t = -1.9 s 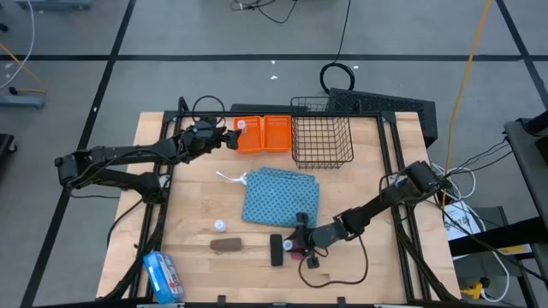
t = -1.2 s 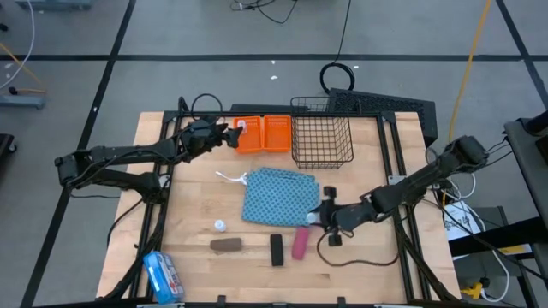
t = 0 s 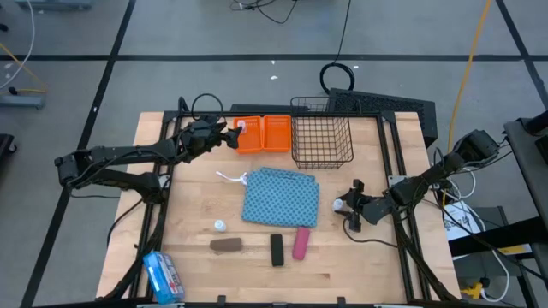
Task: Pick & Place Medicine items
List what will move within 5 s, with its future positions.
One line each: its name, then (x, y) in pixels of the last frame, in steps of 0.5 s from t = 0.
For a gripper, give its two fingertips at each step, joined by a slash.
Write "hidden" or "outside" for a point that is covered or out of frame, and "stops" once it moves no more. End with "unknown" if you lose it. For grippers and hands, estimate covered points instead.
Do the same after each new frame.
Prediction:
small white bottle: (337, 204) (337, 204) (337, 203) (337, 203) (335, 204) (327, 203) (314, 204) (306, 207) stops
robot's left gripper: (228, 123)/(242, 127) (228, 123)/(242, 127) (228, 122)/(243, 126) (228, 122)/(243, 126) (230, 124)/(244, 128) (249, 131)/(259, 145) (278, 163)/(283, 185) (302, 191)/(301, 213) (306, 196)/(305, 217) (308, 195)/(307, 216) (308, 197)/(307, 211)
robot's right gripper: (334, 212)/(335, 200) (341, 211)/(344, 198) (339, 208)/(341, 199) (337, 208)/(339, 199) (335, 207)/(337, 201) (322, 207)/(323, 200) (308, 209)/(308, 202) (303, 210)/(304, 203) stops

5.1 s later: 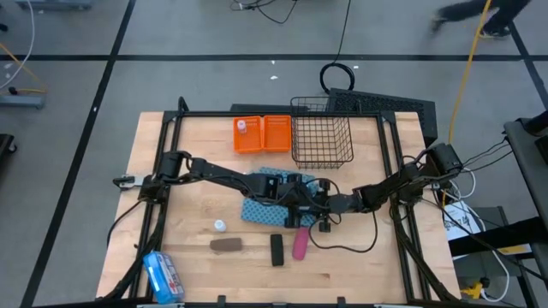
small white bottle: (305, 208) (305, 208) (292, 189) (280, 170) (266, 148) (250, 121) hidden (254, 124) stops
robot's left gripper: (308, 198)/(308, 210) (309, 199)/(309, 209) (308, 198)/(307, 205) (292, 178)/(292, 187) (265, 139)/(268, 146) (248, 113)/(253, 118) (250, 117)/(255, 120) (250, 123)/(256, 125) (251, 124)/(257, 127) (250, 124)/(260, 129) (249, 119)/(263, 126)

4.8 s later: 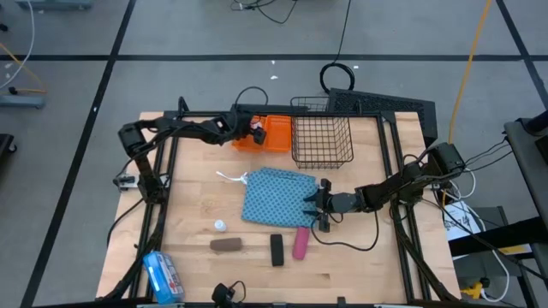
robot's left gripper: (249, 122)/(263, 129) (249, 112)/(263, 120) (209, 126)/(226, 131) (219, 139)/(235, 143) (226, 138)/(241, 143) (216, 135)/(233, 138) (217, 141)/(234, 144) (223, 141)/(239, 145) (228, 129)/(241, 137) (217, 135)/(223, 154) (214, 150)/(218, 170)

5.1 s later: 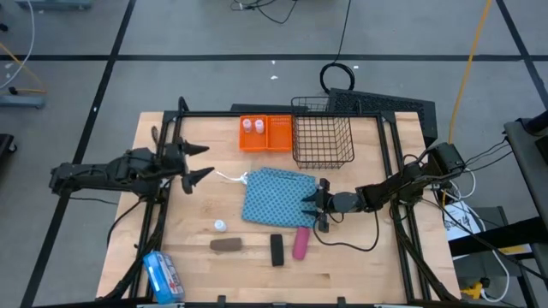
pink bandage roll: (301, 243) (301, 243) (301, 243) (301, 243) (300, 243) (297, 241) (292, 215) (290, 188) (291, 184) stops
robot's left gripper: (211, 148)/(215, 167) (209, 147)/(213, 163) (209, 145)/(212, 161) (215, 148)/(221, 162) (221, 150)/(227, 163) (223, 152)/(229, 164) (236, 157)/(241, 171) (267, 164)/(272, 183) (283, 174)/(286, 196) (284, 175)/(286, 197) (283, 169)/(288, 190)
robot's right gripper: (300, 210)/(301, 201) (300, 210)/(301, 201) (299, 209)/(300, 200) (294, 239)/(289, 224) (306, 245)/(297, 232) (303, 244)/(298, 236) (297, 211)/(297, 205) (293, 185)/(295, 180) stops

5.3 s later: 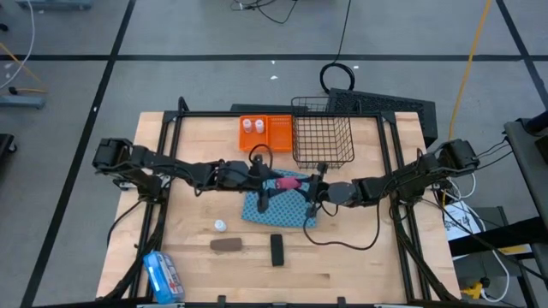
robot's left gripper: (285, 176)/(287, 188) (281, 175)/(282, 180) (275, 173)/(274, 178) (274, 175)/(273, 180) (274, 175)/(273, 180) (274, 175)/(274, 180) (274, 175)/(274, 180) (275, 175)/(274, 182) (261, 150)/(267, 167) (275, 169)/(276, 187) (277, 171)/(278, 190)

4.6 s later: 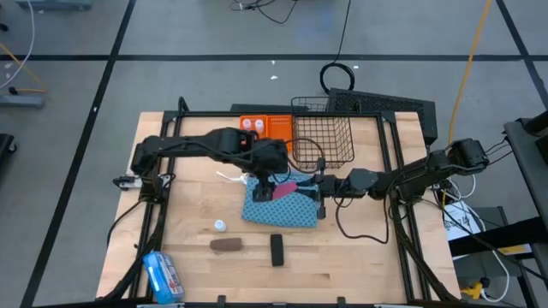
pink bandage roll: (282, 190) (282, 182) (280, 181) (280, 170) (279, 152) (276, 137) (274, 121) (279, 127) (284, 132) stops
robot's left gripper: (275, 168)/(275, 186) (279, 173)/(280, 192) (280, 175)/(282, 189) (279, 174)/(280, 178) (268, 131)/(269, 133) (257, 126)/(259, 127) (274, 116)/(276, 116) (279, 123)/(281, 123) (287, 129)/(289, 129) (284, 128)/(290, 128) (283, 128)/(292, 128)
robot's right gripper: (292, 186)/(292, 184) (292, 183)/(292, 181) (292, 183)/(292, 181) (292, 184)/(292, 179) (300, 185)/(302, 174) (310, 184)/(311, 175) stops

